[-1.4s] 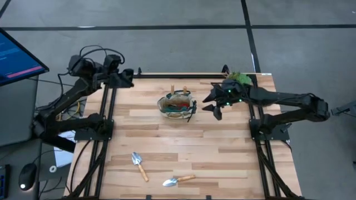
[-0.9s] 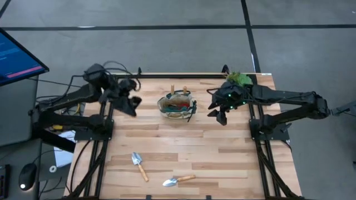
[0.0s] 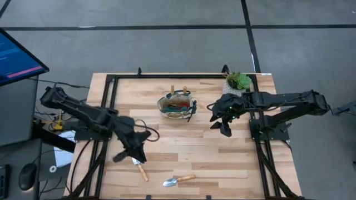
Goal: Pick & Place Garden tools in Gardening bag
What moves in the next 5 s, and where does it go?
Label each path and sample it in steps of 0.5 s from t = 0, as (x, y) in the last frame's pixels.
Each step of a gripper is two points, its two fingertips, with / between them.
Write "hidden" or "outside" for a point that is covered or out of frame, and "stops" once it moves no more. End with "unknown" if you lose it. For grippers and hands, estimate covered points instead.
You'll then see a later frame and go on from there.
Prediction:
wide trowel with wooden handle: (140, 166) hidden hidden hidden hidden hidden hidden (156, 116) (163, 104) (167, 101) (172, 102)
robot's left gripper: (144, 162)/(143, 162) (144, 171)/(139, 177) (146, 174)/(140, 181) (148, 171)/(142, 178) (143, 169)/(137, 176) (142, 171)/(141, 172) (152, 155)/(152, 156) (155, 105)/(155, 105) (165, 103)/(165, 103) (167, 95)/(167, 95) (175, 101)/(175, 101)
robot's right gripper: (210, 128)/(210, 122) (212, 134)/(212, 128) (213, 135)/(212, 129) (213, 135)/(212, 129) (214, 135)/(213, 129) (213, 135)/(213, 129) (213, 135)/(213, 129) (212, 134)/(212, 128) (212, 133)/(211, 128) (210, 131)/(210, 125) (210, 130)/(210, 124)

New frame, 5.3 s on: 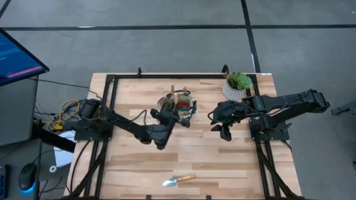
wide trowel with wooden handle: (176, 104) (176, 105) (176, 105) (174, 107) (172, 110) (173, 113) stops
robot's left gripper: (177, 102)/(177, 102) (179, 105)/(179, 105) (178, 102)/(178, 102) (173, 103)/(174, 103) (174, 101)/(178, 102) (172, 102)/(180, 105) (151, 93)/(160, 98) (123, 84)/(131, 90) (118, 86)/(125, 93) stops
robot's right gripper: (211, 130)/(211, 125) (213, 131)/(212, 125) (213, 131)/(213, 125) (213, 131)/(213, 125) (213, 130)/(212, 125) (212, 130)/(212, 125) (201, 136)/(200, 130) (183, 159)/(182, 152) (182, 178)/(180, 172) (182, 185)/(180, 179) (179, 179)/(178, 174)

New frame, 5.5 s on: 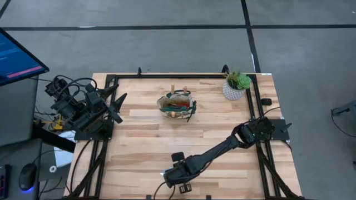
narrow trowel with wooden handle: (175, 173) hidden (175, 173) (171, 165) (172, 127) (185, 104) (190, 105) (187, 106) (186, 106) (184, 106) (181, 105)
robot's right gripper: (177, 177)/(176, 172) (175, 176)/(174, 169) (176, 178)/(175, 170) (177, 172)/(177, 169) (166, 135)/(167, 133) (187, 103)/(189, 102) (196, 108)/(198, 108) (176, 108)/(178, 107) (187, 105)/(189, 104) (184, 107)/(186, 106) (181, 108)/(183, 107)

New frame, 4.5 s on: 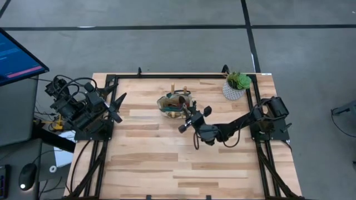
robot's left gripper: (118, 85)/(125, 92) (118, 85)/(125, 92) (118, 85)/(125, 92) (118, 85)/(125, 92) (118, 85)/(125, 92) (118, 84)/(125, 92) (118, 84)/(125, 92) (102, 67)/(104, 71) (95, 63)/(95, 63) (99, 76)/(99, 76) (117, 104)/(117, 104)
robot's right gripper: (184, 107)/(186, 106) (181, 108)/(183, 107) (179, 104)/(181, 103) (180, 105)/(181, 104) (181, 109)/(183, 108) (179, 109)/(188, 104) (187, 99)/(199, 92) (235, 86)/(240, 74) (255, 90)/(255, 79) (247, 95)/(246, 95) (224, 103)/(224, 103)

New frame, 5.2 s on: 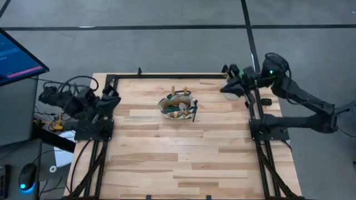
robot's left gripper: (120, 101)/(120, 101) (117, 75)/(117, 75) (136, 86)/(136, 86) (130, 96)/(130, 96) (130, 105)/(130, 105) (134, 111)/(134, 111) (133, 108)/(134, 108) stops
robot's right gripper: (219, 93)/(219, 93) (236, 90)/(236, 90) (235, 100)/(235, 100) (233, 105)/(233, 105) (229, 110)/(229, 110) (226, 114)/(226, 114) stops

